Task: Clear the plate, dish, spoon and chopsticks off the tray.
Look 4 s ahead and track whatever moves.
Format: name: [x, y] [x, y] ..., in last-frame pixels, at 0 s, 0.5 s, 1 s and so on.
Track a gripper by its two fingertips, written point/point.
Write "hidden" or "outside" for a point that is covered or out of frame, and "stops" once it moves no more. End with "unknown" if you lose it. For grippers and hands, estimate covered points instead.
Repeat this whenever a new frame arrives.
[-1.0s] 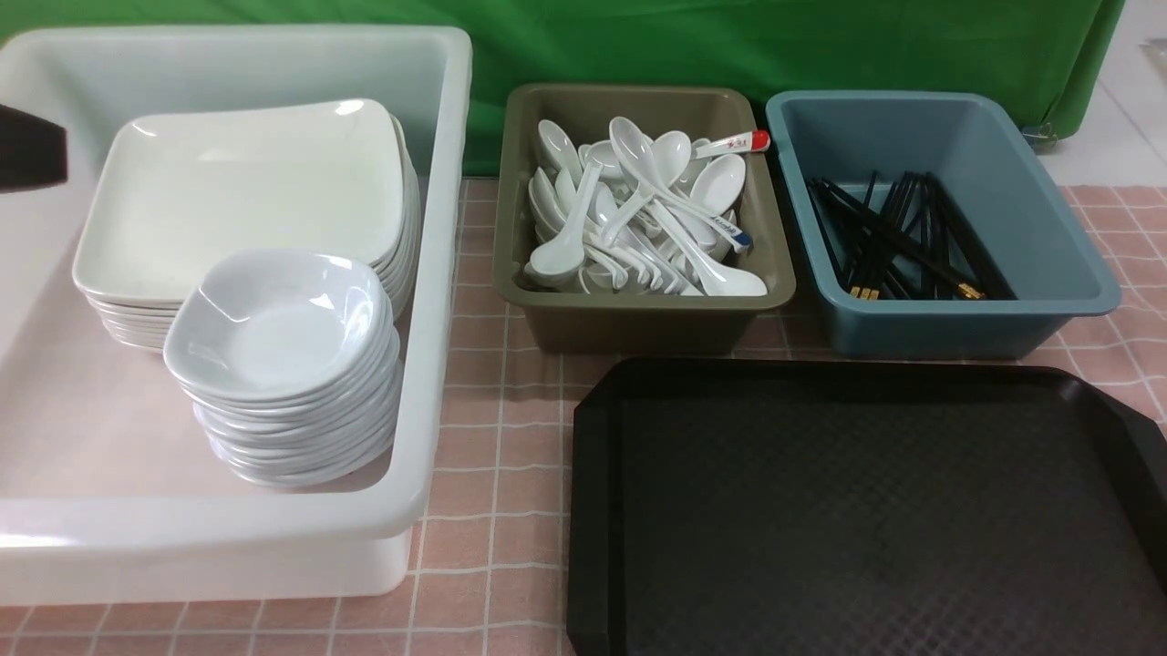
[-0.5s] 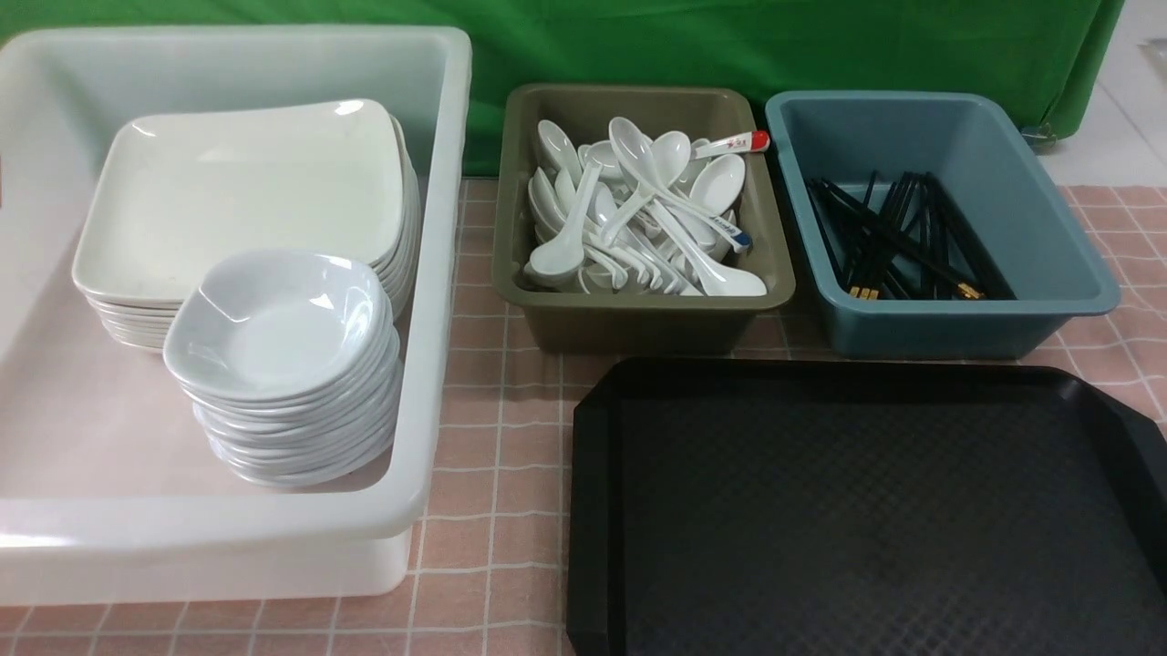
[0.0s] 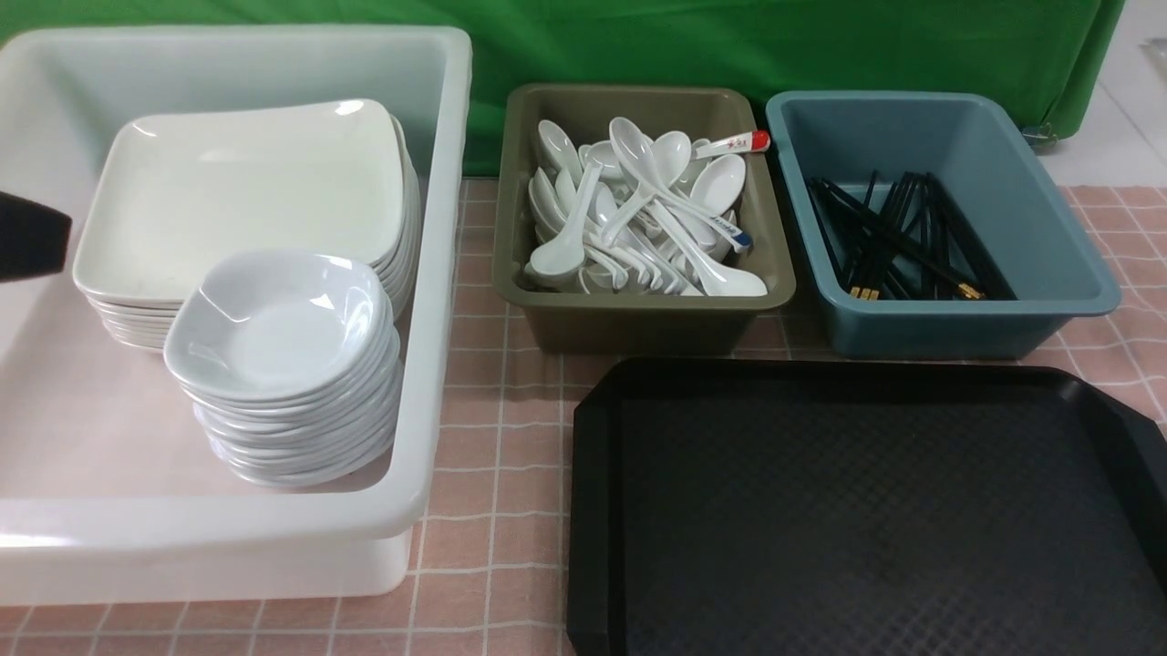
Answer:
robot's left gripper: [86, 241]/[86, 241] [77, 251]/[77, 251] [76, 251]/[77, 251] [76, 239]/[77, 239] outside outside outside [30, 575]/[31, 575] [30, 575]/[31, 575]

